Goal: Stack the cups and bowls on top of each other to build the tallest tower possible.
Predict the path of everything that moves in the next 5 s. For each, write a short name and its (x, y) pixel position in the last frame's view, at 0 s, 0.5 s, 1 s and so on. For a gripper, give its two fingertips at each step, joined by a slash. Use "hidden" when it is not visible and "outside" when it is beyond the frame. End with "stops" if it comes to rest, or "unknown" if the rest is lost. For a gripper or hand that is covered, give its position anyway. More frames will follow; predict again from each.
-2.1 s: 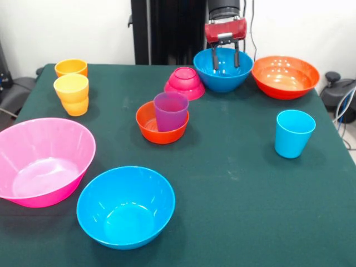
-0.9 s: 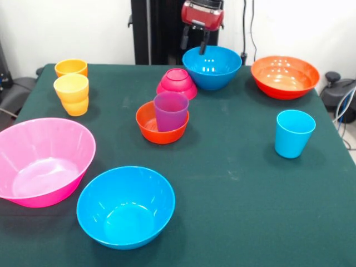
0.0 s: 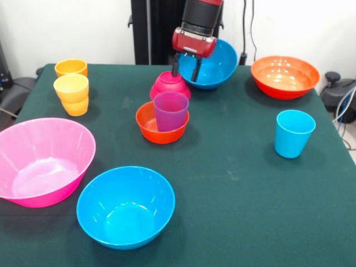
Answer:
blue plastic bowl: (208, 64) (207, 66) (209, 70) (209, 70) (211, 71) (215, 71) (215, 71) (214, 72) (216, 75) (225, 78) (223, 78)
small pink bowl: (170, 88) (169, 89) (168, 89) (168, 89) (169, 88) (174, 83) stops
gripper: (192, 81)/(178, 77) (191, 81)/(177, 77) (181, 79)/(178, 78) (181, 79)/(178, 78) (182, 78)/(179, 77) (199, 78)/(185, 74) (199, 76)/(186, 74) (187, 74)/(187, 73) (187, 73)/(187, 73) (200, 74)/(187, 73) (199, 75)/(187, 73)

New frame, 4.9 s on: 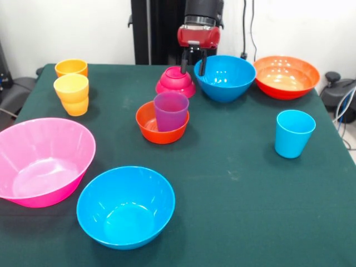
blue plastic bowl: (225, 78) (215, 81) (217, 81) (228, 77) (245, 62) (257, 47) (256, 46) (244, 46) (237, 48) (221, 62) (214, 77)
small pink bowl: (175, 83) (177, 83) (178, 83) (189, 79) (202, 72) (202, 72) (202, 72) (202, 72) (202, 72) (202, 72) hidden
wide orange bowl: (285, 77) (285, 77) (285, 77) (290, 76) (302, 74) (310, 72) stops
gripper: (199, 75)/(187, 73) (190, 74)/(190, 74) (190, 73)/(190, 73) (203, 69)/(203, 69) (229, 39)/(229, 39) (236, 31)/(236, 31) (235, 30)/(235, 30) (222, 26)/(222, 26) (212, 24)/(212, 24) (191, 40)/(191, 40) (187, 55)/(187, 55)

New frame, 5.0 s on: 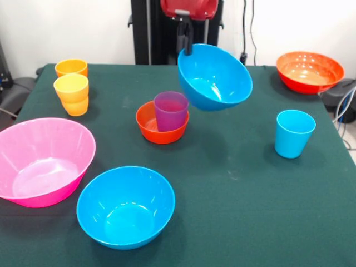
blue plastic bowl: (214, 77) (235, 65) (238, 48) (234, 47) (220, 56) (187, 66) (159, 70) (157, 70) (180, 66) (192, 70) (186, 86)
gripper: (186, 50)/(186, 50) (200, 50)/(200, 50) (205, 29)/(205, 29) (205, 15)/(205, 15) (201, 27)/(201, 27) (177, 39)/(177, 39) (139, 44)/(139, 44) (128, 43)/(128, 43) (139, 42)/(139, 42) (167, 42)/(167, 42) (163, 58)/(163, 58)

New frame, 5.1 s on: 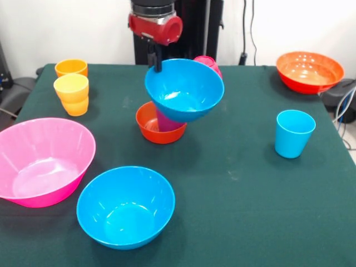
blue plastic bowl: (184, 90) (165, 102) (170, 91) (173, 80) (174, 80) (180, 75) (187, 89) (187, 90) (184, 88) (177, 80) (171, 50)
purple cup: (171, 113) (171, 113) (171, 113) (171, 113) (171, 113) (174, 115) (170, 116) (170, 117) (163, 119) (155, 120) (153, 114)
small orange bowl: (162, 122) (162, 122) (162, 122) (162, 122) (162, 122) (164, 123) (164, 124) (163, 125) (161, 127) (158, 129) (154, 128)
gripper: (155, 73)/(155, 73) (139, 78)/(139, 78) (143, 69)/(143, 69) (151, 58)/(151, 58) (153, 61)/(153, 61) (156, 72)/(156, 72) (165, 76)/(165, 76) (165, 77)/(165, 77) (164, 77)/(164, 77) (163, 56)/(163, 56) (165, 14)/(165, 14)

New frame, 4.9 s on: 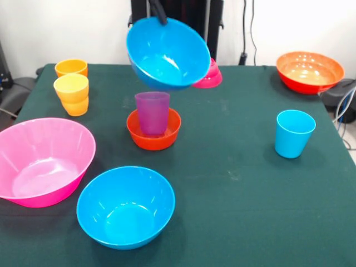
blue plastic bowl: (168, 53) (183, 34) (188, 47) (178, 78) (170, 93) (165, 92) (169, 73) (170, 66) (177, 67) stops
purple cup: (152, 113) (155, 117) (157, 117) (157, 117) (157, 117) (157, 117) (157, 117) (152, 115) (146, 117) stops
gripper: (163, 40)/(163, 40) outside (182, 6)/(182, 6) (170, 41)/(170, 41) (153, 65)/(153, 65) (150, 68)/(150, 68) (153, 53)/(153, 53) (153, 37)/(153, 37) (161, 43)/(161, 43) (167, 44)/(167, 44) (166, 44)/(166, 44)

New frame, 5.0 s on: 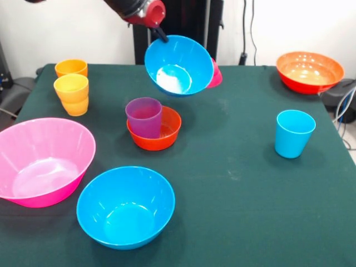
blue plastic bowl: (179, 66) (155, 47) (154, 50) (175, 67) (197, 83) (198, 73) (183, 61) (181, 61) (174, 66) (168, 69) (167, 72)
gripper: (165, 41)/(165, 41) (139, 17)/(139, 17) (138, 19)/(138, 19) (158, 37)/(158, 37) (179, 55)/(179, 55) (177, 47)/(177, 47) (163, 35)/(163, 35) (161, 35)/(161, 35) (154, 39)/(154, 39) (149, 41)/(149, 41) (147, 46)/(147, 46)

